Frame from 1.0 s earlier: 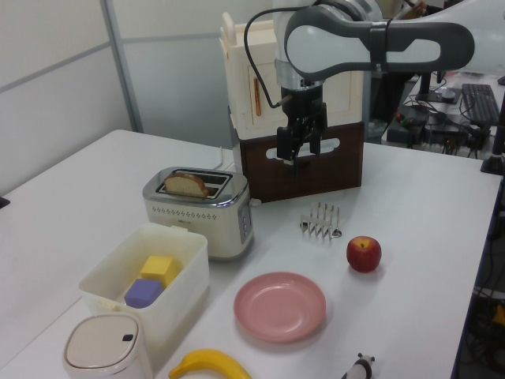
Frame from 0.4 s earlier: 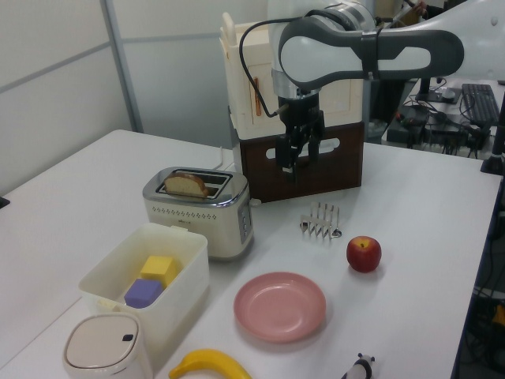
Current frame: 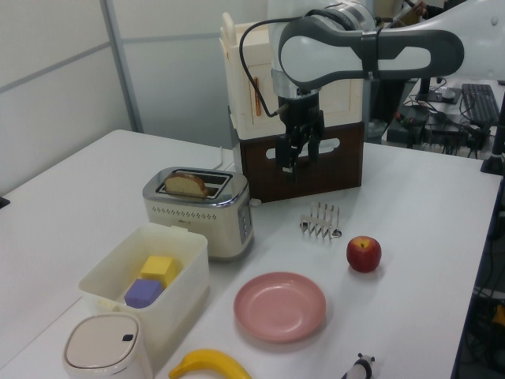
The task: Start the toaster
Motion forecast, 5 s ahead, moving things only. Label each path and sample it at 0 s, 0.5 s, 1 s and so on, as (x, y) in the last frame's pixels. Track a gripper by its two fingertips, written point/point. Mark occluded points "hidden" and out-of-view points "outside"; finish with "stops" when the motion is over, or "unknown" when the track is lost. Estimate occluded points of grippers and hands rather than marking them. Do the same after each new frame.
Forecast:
toaster lever: (255, 202) (255, 202) (255, 202) (255, 202) (255, 202) (255, 202) (255, 206) (256, 219) (255, 216) (254, 206) (253, 201)
slice of bread: (186, 187) (186, 187) (186, 187) (186, 187) (186, 187) (186, 187) (187, 190) (189, 199) (187, 196) (185, 190) (185, 186)
gripper: (312, 161)/(291, 180) (312, 161)/(292, 180) (305, 174)/(300, 178) (294, 178)/(294, 178) (264, 192)/(264, 192) (256, 202)/(256, 202) (256, 202)/(256, 203) (255, 215)/(255, 216) (253, 216)/(253, 216) (265, 188)/(265, 188) (296, 161)/(287, 171)

